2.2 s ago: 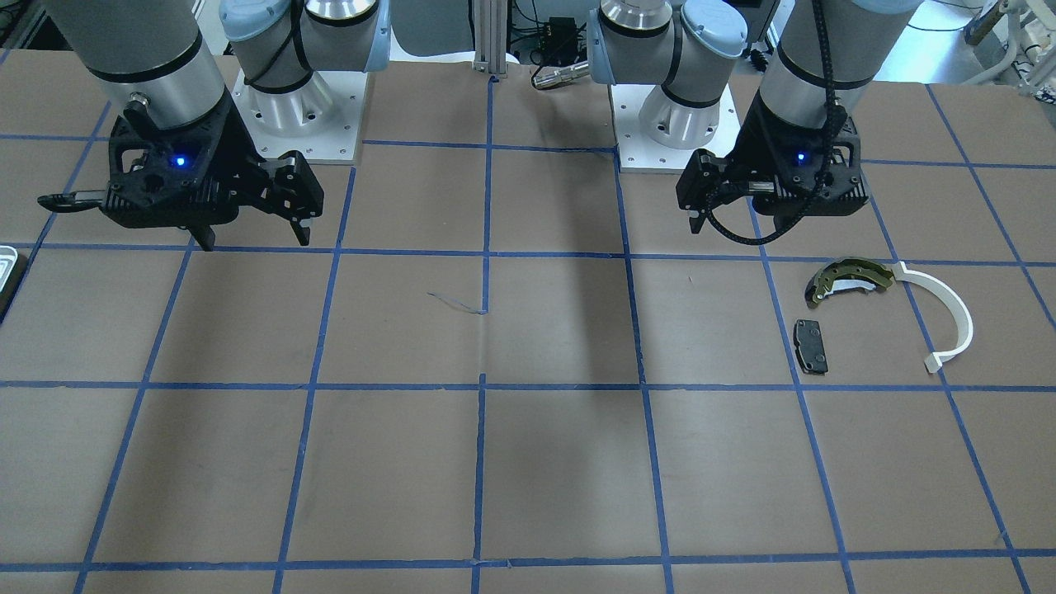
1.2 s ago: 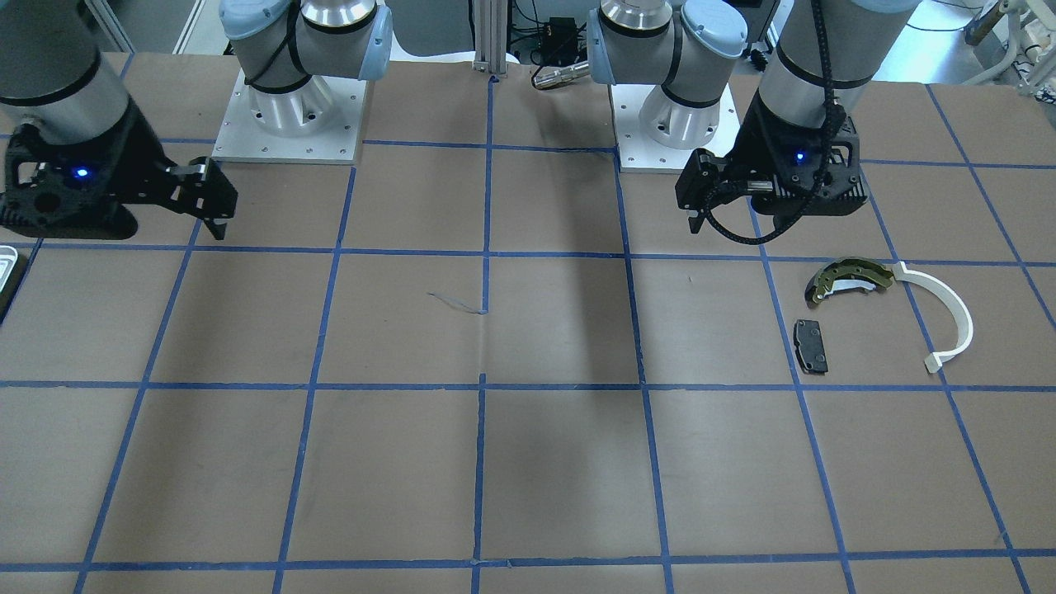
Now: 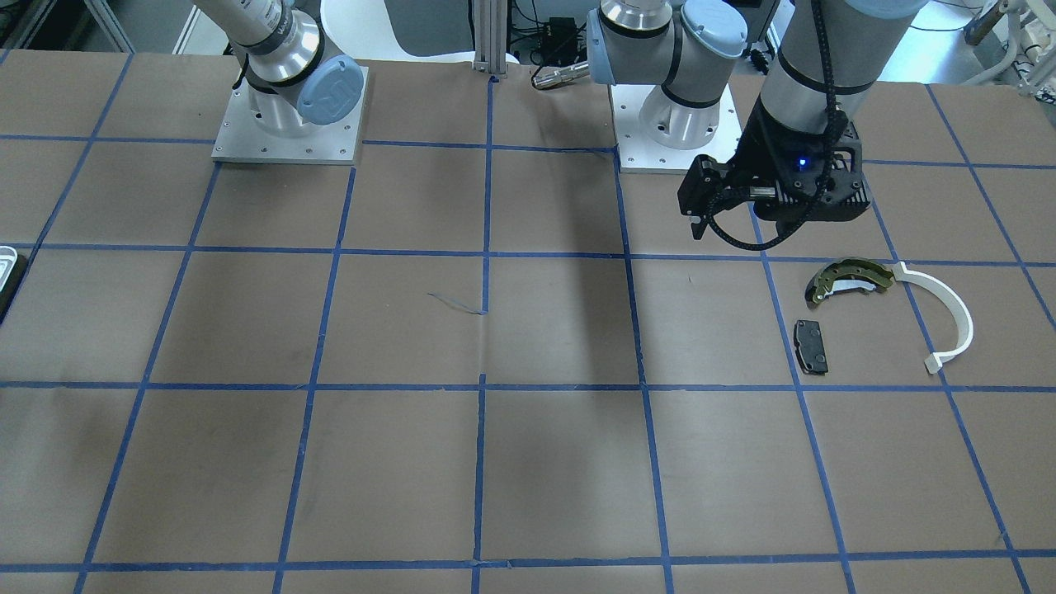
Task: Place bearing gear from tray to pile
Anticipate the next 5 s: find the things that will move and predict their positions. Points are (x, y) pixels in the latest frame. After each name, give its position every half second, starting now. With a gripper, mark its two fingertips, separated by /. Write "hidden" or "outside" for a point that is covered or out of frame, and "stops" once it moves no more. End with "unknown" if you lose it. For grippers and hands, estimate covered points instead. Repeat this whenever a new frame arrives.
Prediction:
robot's right gripper: outside outside outside outside outside outside outside (43, 393)/(21, 396) (271, 376)/(252, 376) (458, 347)/(441, 346) (540, 339)/(524, 338)

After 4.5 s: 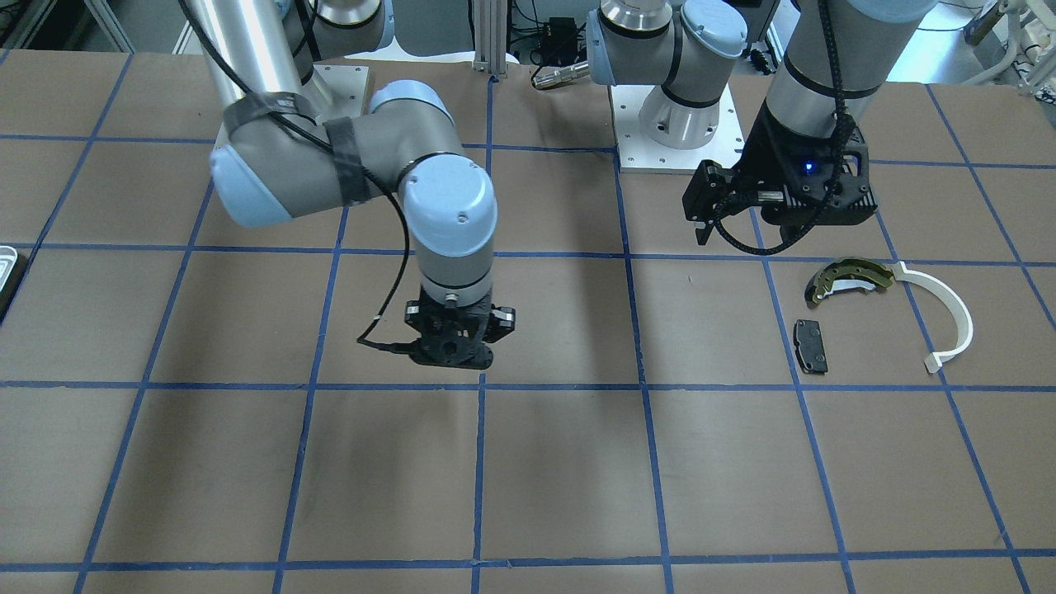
robot's left gripper: (778, 241)/(701, 241) (771, 254)/(697, 255) (764, 269)/(691, 270) (710, 302)/(642, 304) (609, 332)/(547, 329) (577, 344)/(519, 338) (568, 353)/(516, 347) (561, 356)/(522, 351) (559, 359)/(523, 355) (548, 360)/(534, 359) (629, 362)/(612, 361)
robot's right gripper: (469, 346)/(453, 345) (542, 338)/(526, 337) (516, 358)/(470, 355) (318, 373)/(247, 383) (96, 342)/(19, 371) (8, 315)/outside outside outside outside outside outside

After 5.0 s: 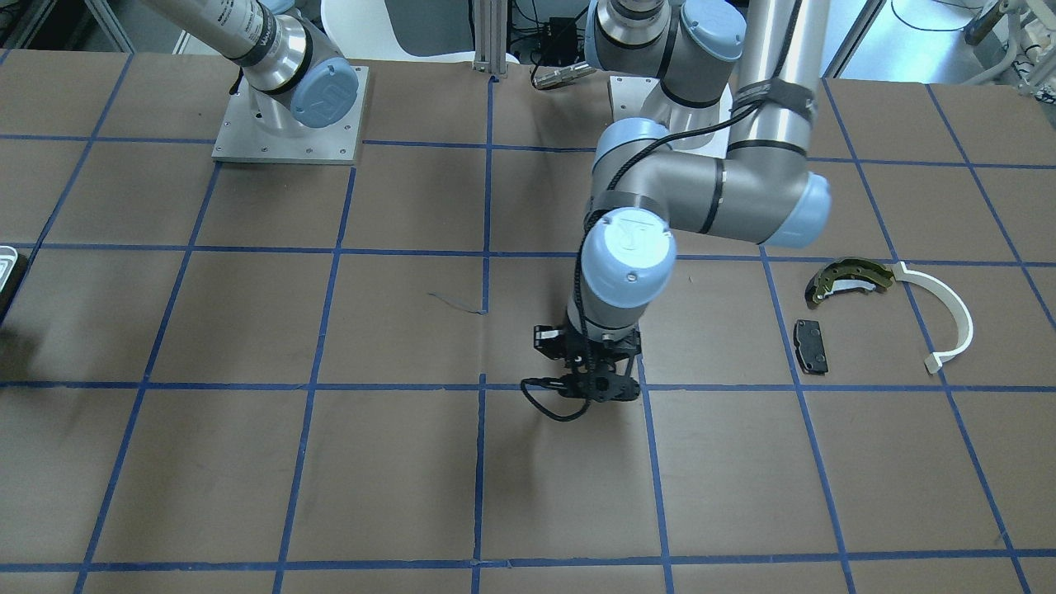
robot's left gripper: (613, 362)/(597, 361) (779, 362)/(761, 361) (875, 345)/(859, 344) (890, 346)/(876, 345) (866, 340)/(852, 339) (859, 338)/(845, 336) (892, 346)/(838, 338) (898, 364)/(837, 354) (858, 372)/(795, 363) (759, 372)/(695, 370) (651, 357)/(589, 357)
robot's right gripper: outside outside outside outside (119, 375)/(100, 389) (358, 370)/(339, 378) (508, 330)/(491, 334) (555, 329)/(538, 333) (537, 342)/(482, 356) (391, 319)/(320, 338) (323, 249)/(233, 265)

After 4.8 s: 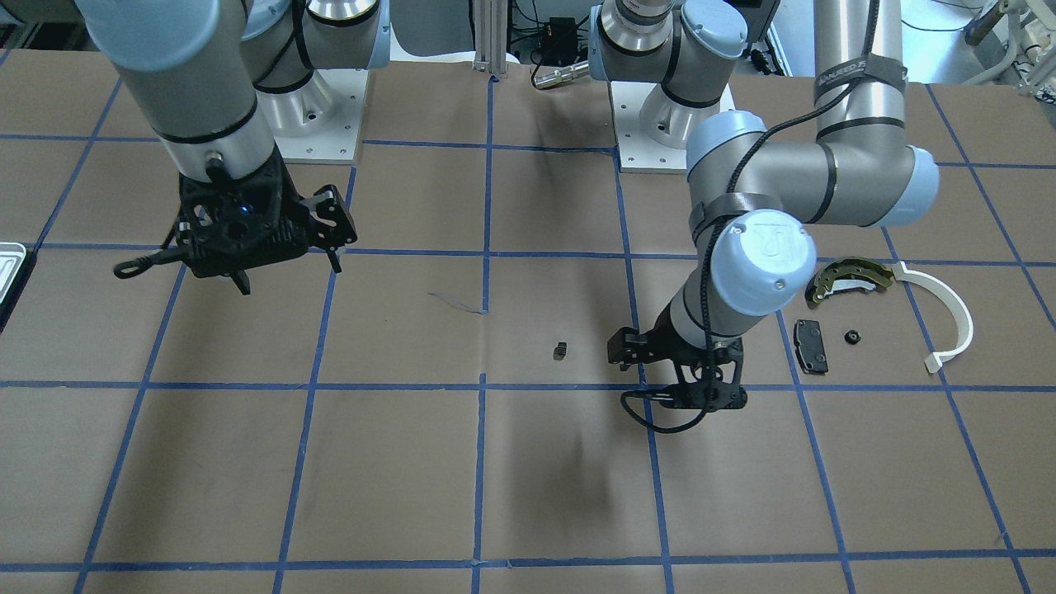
robot's left gripper: (687, 364)/(624, 363) (606, 350)/(546, 352) (578, 346)/(521, 346) (575, 348)/(524, 345) (569, 347)/(536, 345) (570, 347)/(540, 345) (563, 349)/(555, 349) (653, 370)/(645, 371) (828, 363)/(818, 363) (934, 330)/(925, 330) (907, 341)/(899, 341)
robot's right gripper: (336, 269)/(253, 288) (318, 236)/(226, 246) (316, 229)/(228, 236) (304, 231)/(214, 237) (308, 227)/(217, 234) (307, 226)/(216, 232) (309, 228)/(220, 233) (302, 212)/(211, 217) (298, 216)/(206, 226) stops

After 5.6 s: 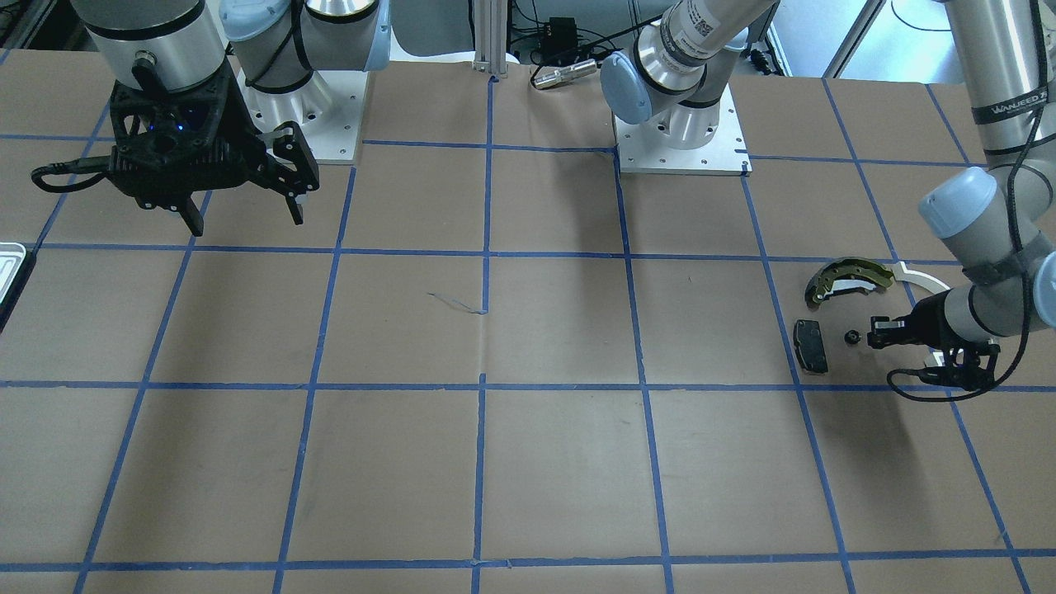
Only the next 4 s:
robot's left gripper: (876, 341)/(869, 340) (874, 338)/(866, 337) (870, 335)/(863, 334) (869, 334)/(861, 334) (890, 334)/(848, 331) (902, 336)/(852, 331) (900, 339)/(836, 333) (864, 292)/(783, 284) (794, 262)/(710, 252)

